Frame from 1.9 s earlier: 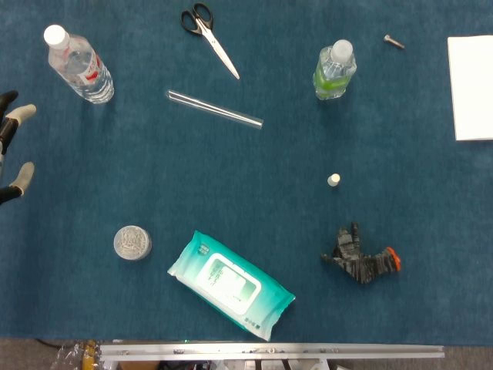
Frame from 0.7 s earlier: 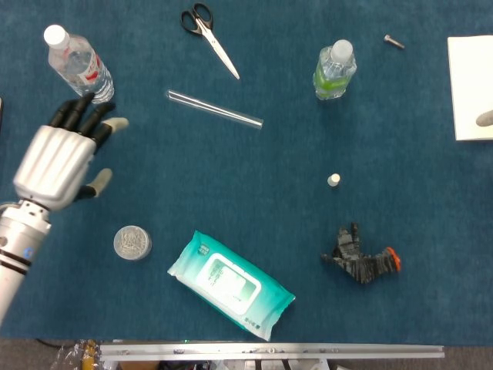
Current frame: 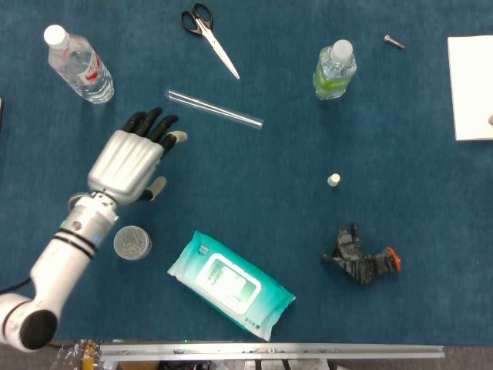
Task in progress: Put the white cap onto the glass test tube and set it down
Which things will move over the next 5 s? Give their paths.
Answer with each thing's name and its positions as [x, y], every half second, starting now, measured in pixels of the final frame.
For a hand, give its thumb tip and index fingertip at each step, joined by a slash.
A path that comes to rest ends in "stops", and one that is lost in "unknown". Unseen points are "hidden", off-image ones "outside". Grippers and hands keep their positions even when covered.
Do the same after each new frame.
glass test tube: [214, 109] [214, 109] [214, 109] [214, 109] [212, 119] [209, 128] [210, 134] [212, 140] [216, 143] [214, 144] [203, 142]
left robot hand: [163, 180]/[185, 136] [188, 161]/[210, 121] [199, 142]/[219, 104] [197, 133]/[214, 96] [194, 132]/[208, 103] [187, 135]/[197, 113] [189, 142]/[197, 123] [205, 149]/[212, 131] [218, 151]/[222, 136] [217, 151]/[221, 138] [208, 149]/[212, 136]

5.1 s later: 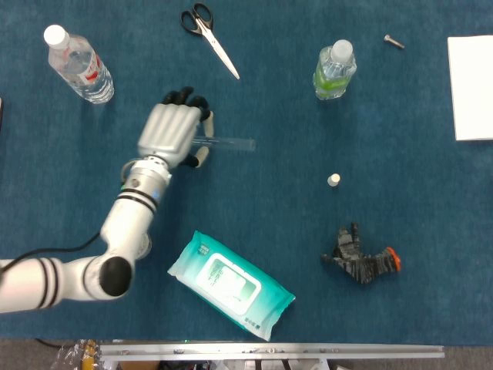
glass test tube: [200, 141] [150, 133] [118, 139] [100, 146] [95, 148] [91, 149] [90, 149] [91, 148] [92, 152] stops
white cap: [334, 180] [334, 180] [334, 180] [334, 180] [334, 180] [334, 180] [332, 179] [321, 173] stops
left robot hand: [206, 149]/[210, 135] [158, 140]/[161, 126] [125, 147]/[128, 132] [105, 154]/[108, 139] [99, 157]/[102, 141] [96, 158]/[99, 142] [95, 157]/[98, 142] [96, 156]/[99, 142] [98, 160]/[101, 145] stops
right robot hand: outside [491, 171]/[483, 136] [462, 171]/[444, 147] [399, 187]/[388, 171] [369, 203]/[362, 189] [355, 205]/[351, 191] [343, 199]/[339, 186] [333, 188]/[330, 175] [337, 191]/[334, 177] [334, 193]/[331, 180] [328, 186]/[326, 174]

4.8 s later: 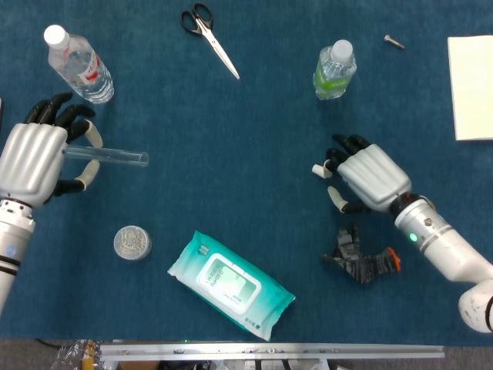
white cap: [320, 171] [317, 169] [314, 166] stops
right robot hand: [330, 189]/[327, 176] [324, 182]/[323, 170] [328, 177]/[321, 164] [330, 177]/[317, 159] [326, 179]/[312, 158] [320, 172]/[310, 158] [319, 171]/[310, 158] [319, 172]/[309, 158] [319, 173]/[309, 159] [316, 173]/[307, 159] [315, 168]/[306, 158]

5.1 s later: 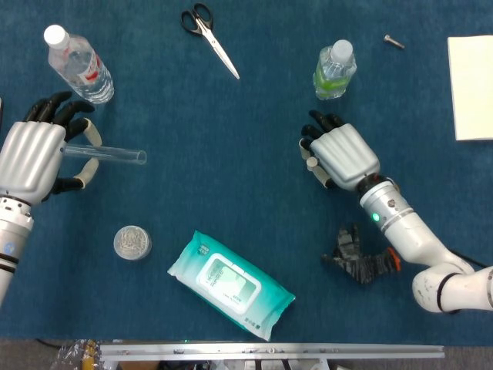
glass test tube: [89, 152] [89, 151] [111, 164] [137, 174] [163, 177] [179, 176] [186, 175] [191, 175] stops
white cap: [312, 163] [312, 154] [311, 136] [298, 126] [268, 132] [247, 142] [238, 149] [234, 153] stops
left robot hand: [95, 160]/[98, 145] [97, 160]/[100, 144] [119, 171]/[123, 156] [144, 180]/[148, 166] [169, 182]/[173, 168] [183, 181]/[187, 168] [189, 182]/[193, 168] [195, 183]/[199, 169] stops
right robot hand: [314, 167]/[306, 158] [315, 158]/[306, 147] [315, 141]/[305, 128] [304, 131]/[294, 116] [275, 137]/[264, 122] [254, 148]/[243, 132] [245, 154]/[233, 140] [241, 158]/[230, 144] stops

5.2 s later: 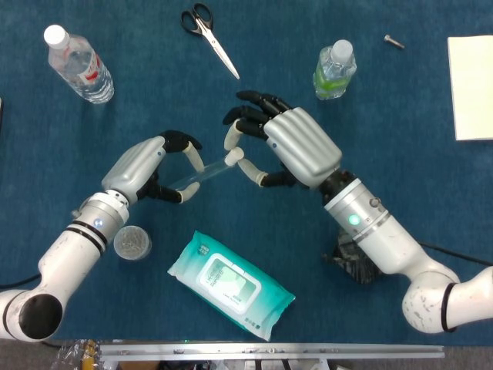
glass test tube: [193, 177] [195, 178] [194, 177] [192, 176] [190, 174] [190, 171] [170, 173] [151, 183] [147, 185] stops
white cap: [234, 156] [231, 159] [230, 160] [230, 159] [236, 163] [243, 173] [222, 177] [203, 190] [200, 193] stops
left robot hand: [197, 184]/[201, 170] [200, 185]/[204, 172] [199, 184]/[203, 171] [198, 182]/[201, 169] [194, 181]/[198, 168] [187, 177]/[191, 164] [169, 180]/[172, 166] [154, 191]/[162, 170] [135, 183]/[149, 133] [60, 160]/[68, 103] [12, 166]/[11, 106]
right robot hand: [240, 161]/[229, 148] [238, 163]/[226, 150] [237, 165]/[225, 151] [238, 164]/[226, 150] [240, 156]/[219, 136] [244, 153]/[220, 127] [270, 144]/[244, 117] [309, 129]/[285, 101] [346, 138]/[322, 106] [420, 156]/[399, 122] outside

